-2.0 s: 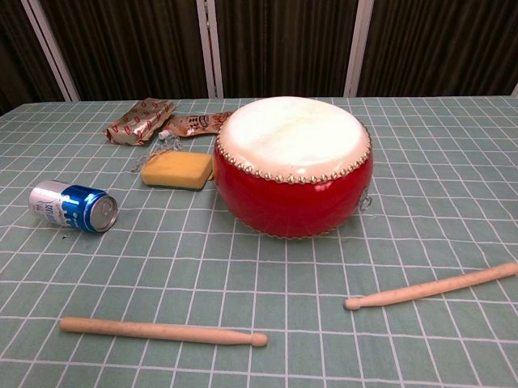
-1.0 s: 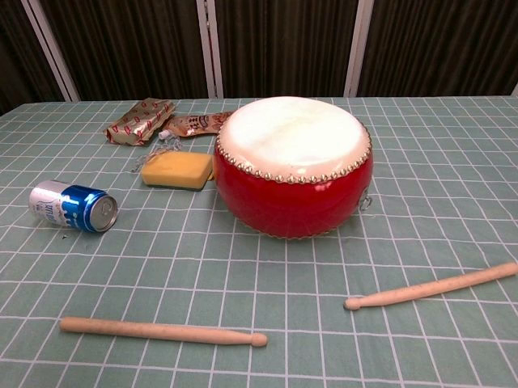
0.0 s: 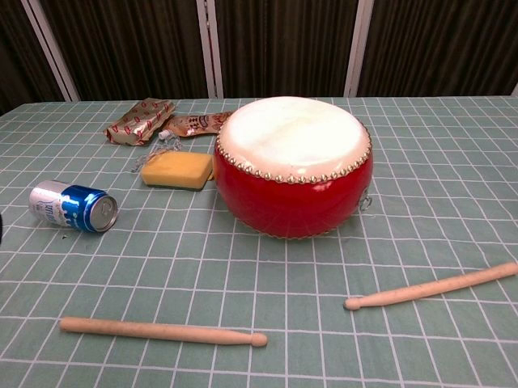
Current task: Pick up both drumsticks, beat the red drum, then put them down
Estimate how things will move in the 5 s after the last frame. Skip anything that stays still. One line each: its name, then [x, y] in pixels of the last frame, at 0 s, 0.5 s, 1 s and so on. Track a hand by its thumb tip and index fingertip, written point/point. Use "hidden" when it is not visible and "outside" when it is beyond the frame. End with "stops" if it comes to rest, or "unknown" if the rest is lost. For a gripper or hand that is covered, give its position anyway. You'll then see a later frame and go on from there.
wooden drumstick: [163, 331] [163, 331] [163, 331] [166, 333] [165, 312] [139, 235] [86, 151] [82, 142] stops
left robot hand: [0, 279]/[0, 244] [61, 318]/[82, 280] [92, 328]/[104, 302] [103, 332]/[108, 313] [105, 315]/[106, 299] [76, 254]/[73, 237] [14, 186]/[9, 166] [9, 178]/[4, 159] stops
right robot hand: outside outside outside outside outside outside outside outside [484, 280]/[468, 247] [483, 279]/[469, 253] [481, 280]/[474, 266]

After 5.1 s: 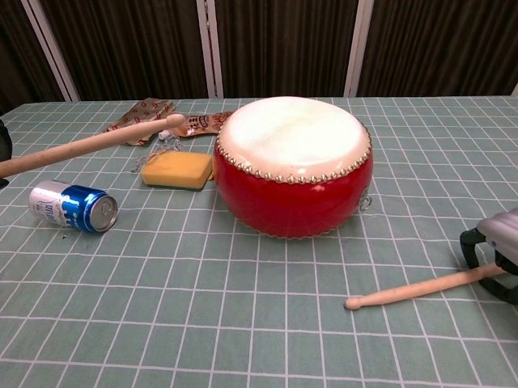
wooden drumstick: [80, 146] [80, 147] [82, 131] [93, 56] [152, 1] [165, 15] [158, 0] [149, 2] [155, 12] [202, 14] [256, 25]
wooden drumstick: [433, 285] [424, 269] [476, 201] [515, 72] [478, 49] [422, 86] [409, 4] [374, 61] [417, 83] [467, 29] [501, 33]
left robot hand: [8, 182]/[4, 162] [8, 183]/[4, 163] [11, 165]/[7, 146] [32, 89]/[24, 68] [90, 23]/[81, 2] [112, 32]/[102, 11] [114, 10]/[105, 0] [101, 16]/[93, 2] [97, 32]/[87, 12] [141, 34]/[130, 13] [197, 42]/[189, 22]
right robot hand: [481, 280]/[475, 268] [483, 258]/[474, 247] outside outside outside [492, 92]/[490, 74] [448, 32]/[450, 16] [424, 83]/[425, 69] [461, 94]/[453, 81] outside outside

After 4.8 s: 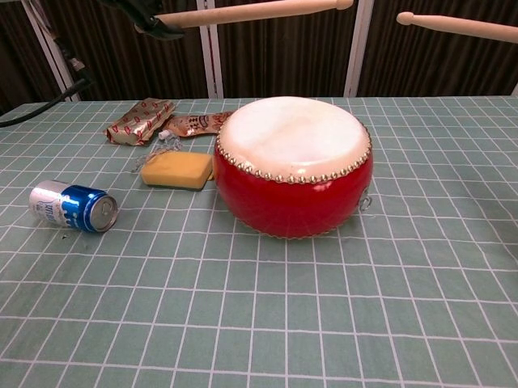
wooden drumstick: [244, 13] [274, 44] [208, 127] [207, 77] hidden hidden hidden hidden [216, 7] [234, 64] [186, 129]
wooden drumstick: [495, 32] [510, 34] [506, 48] [494, 37] [450, 21] [411, 79] [396, 103] [430, 76] [469, 60] [475, 67] [478, 72]
left robot hand: [183, 34]/[172, 14] [219, 55]/[216, 34] [150, 133]/[157, 116] [157, 84]/[159, 65] outside outside outside [104, 9]/[96, 0] [166, 27]/[159, 7] [177, 84]/[178, 63] [134, 141]/[141, 123]
right robot hand: outside outside outside outside outside outside [450, 102]/[444, 88] [463, 79]/[456, 65] outside outside outside

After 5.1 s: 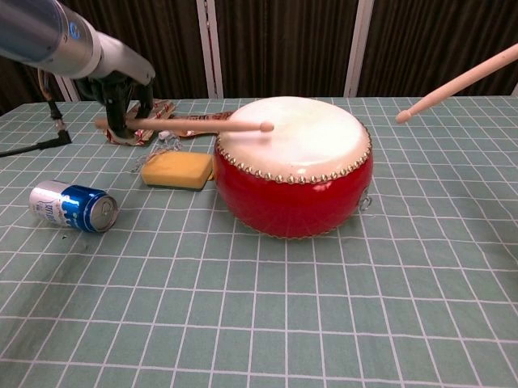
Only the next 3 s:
wooden drumstick: [185, 125] [220, 40] [150, 140] [151, 230] [174, 258] [185, 282] [184, 284]
wooden drumstick: [478, 73] [505, 86] [515, 212] [515, 259] [516, 284] [516, 331] hidden
left robot hand: [133, 136]/[139, 118] [151, 84]/[159, 58] [91, 175]/[96, 154] [93, 248]/[99, 230] [112, 270]/[121, 246] [101, 274]/[138, 217] [68, 235]/[107, 156]

